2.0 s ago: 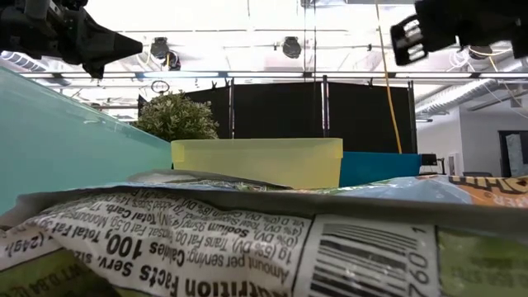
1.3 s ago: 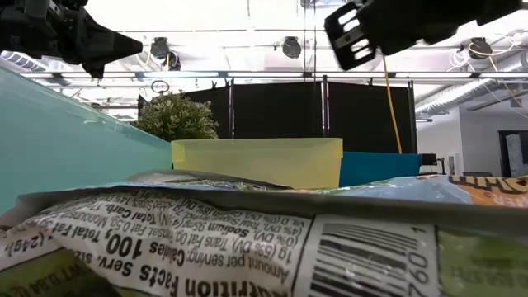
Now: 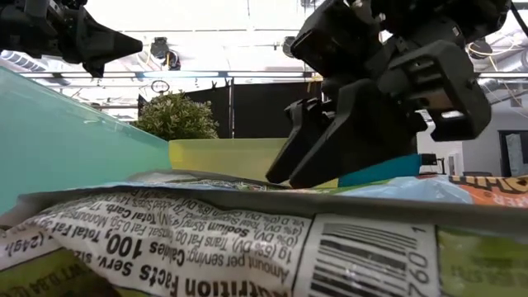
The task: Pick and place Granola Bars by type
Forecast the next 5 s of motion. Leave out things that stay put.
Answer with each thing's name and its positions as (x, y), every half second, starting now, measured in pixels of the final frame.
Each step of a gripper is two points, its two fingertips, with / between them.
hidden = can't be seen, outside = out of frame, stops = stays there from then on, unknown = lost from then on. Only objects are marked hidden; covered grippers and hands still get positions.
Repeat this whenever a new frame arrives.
yellow plastic bin: (254, 167) (255, 167) (257, 167) (259, 167) (260, 166) (261, 166) (261, 166) (263, 166) stops
robot's right gripper: (294, 177)/(274, 175) (297, 188)/(283, 185) (295, 189)/(288, 188) (305, 186)/(305, 186) (295, 114)/(295, 114) (298, 82)/(282, 92) (298, 151)/(271, 159) (319, 182)/(294, 187) (350, 204)/(322, 206) (341, 203)/(319, 205) (326, 190)/(311, 193)

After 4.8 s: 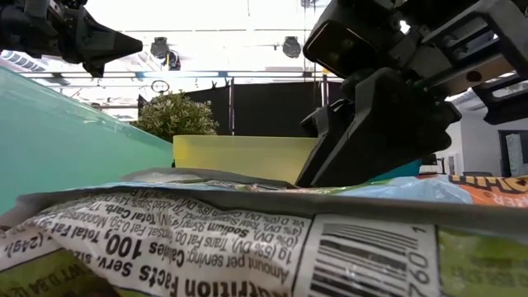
yellow plastic bin: (269, 165) (260, 164) (260, 167) (267, 165) (275, 165) (276, 165) (276, 164) (276, 164) (274, 165) (263, 166) (257, 167)
green and orange granola bar: (213, 183) (202, 183) (196, 184) (219, 183) (220, 183) (218, 183) stops
robot's right gripper: (326, 199)/(311, 200) (323, 207)/(314, 208) (318, 203)/(318, 203) (332, 171)/(332, 171) (337, 126)/(337, 126) (335, 204)/(335, 204) (348, 194)/(348, 194) (326, 38)/(326, 38) (417, 148)/(417, 148) (347, 172)/(347, 172) (280, 159)/(280, 159)

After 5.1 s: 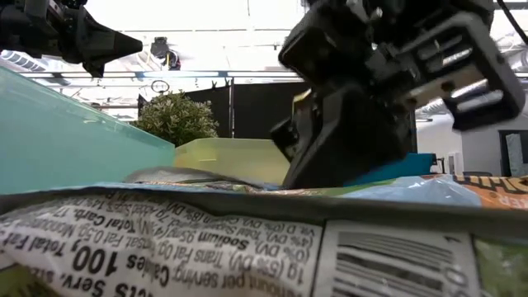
green and orange granola bar: (214, 183) (233, 183) (243, 182) (291, 183) (339, 183) (380, 183) (393, 184) (394, 183) (374, 158) (323, 99) (280, 50)
robot's right gripper: (285, 185)/(285, 185) (326, 236)/(326, 236) (400, 221)/(400, 221) (303, 159)/(303, 159) (326, 209)/(326, 209) (429, 190)/(429, 190) (404, 145)/(388, 146) (410, 196)/(388, 191) (393, 188)/(392, 188) (317, 74)/(316, 74) (266, 19)/(266, 19)

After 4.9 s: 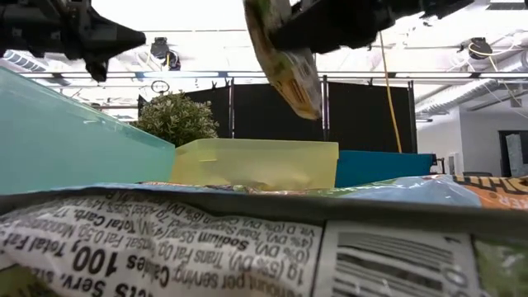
green and orange granola bar: (282, 51) (272, 45) (262, 39) (254, 35) (258, 35) (260, 39) (272, 10) (269, 5) (259, 2) (251, 2) (245, 2)
robot's left gripper: (146, 39)/(145, 37) (165, 29)/(163, 27) (215, 14)/(191, 11) outside outside outside (259, 4)/(249, 0) outside outside outside outside
robot's right gripper: (275, 38)/(275, 38) outside (248, 13)/(247, 13) (247, 14)/(247, 14) (248, 13)/(248, 13) (249, 12)/(249, 12) outside outside outside outside outside

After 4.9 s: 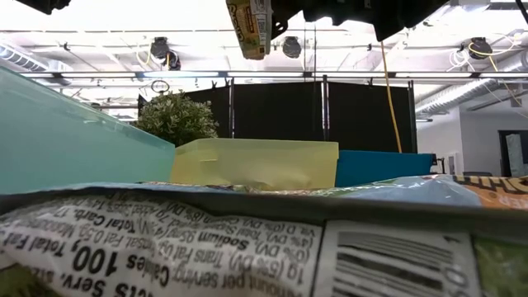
green and orange granola bar: (247, 2) (237, 2) (217, 3) (155, 12) (93, 21) (82, 60) (87, 90) (116, 105) (145, 121) stops
robot's left gripper: outside outside outside outside outside (91, 37)/(90, 36) (85, 82)/(79, 78) (102, 66)/(88, 56) (114, 5)/outside (125, 12)/(112, 2) (103, 21)/(99, 16)
robot's right gripper: outside outside outside outside outside outside outside outside/(359, 2) outside outside (368, 21)/(368, 21)

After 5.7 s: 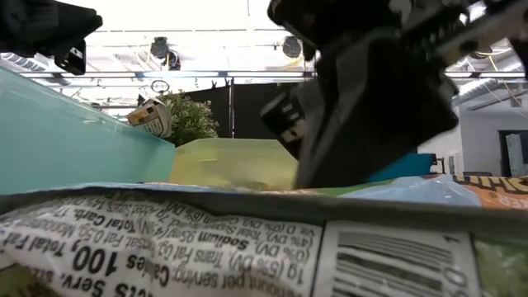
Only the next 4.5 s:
blue and orange granola bar: (227, 193) (244, 183) (334, 184) (351, 191) (346, 191) (348, 191) (349, 176) (329, 100) (338, 12) (326, 6)
robot's left gripper: (100, 19)/(95, 15) (100, 19)/(95, 15) (100, 21)/(95, 17) (100, 21)/(95, 17) (100, 21)/(95, 17) (100, 21)/(95, 17) (100, 21)/(95, 17) (100, 21)/(95, 17) (100, 20)/(95, 17) (115, 28)/(111, 26)
robot's right gripper: (306, 178)/(306, 178) (404, 258)/(404, 258) (442, 217)/(442, 217) (440, 196)/(411, 196) (395, 188)/(366, 186) (397, 219)/(377, 214) (382, 216)/(380, 216) (350, 102)/(349, 102) outside outside

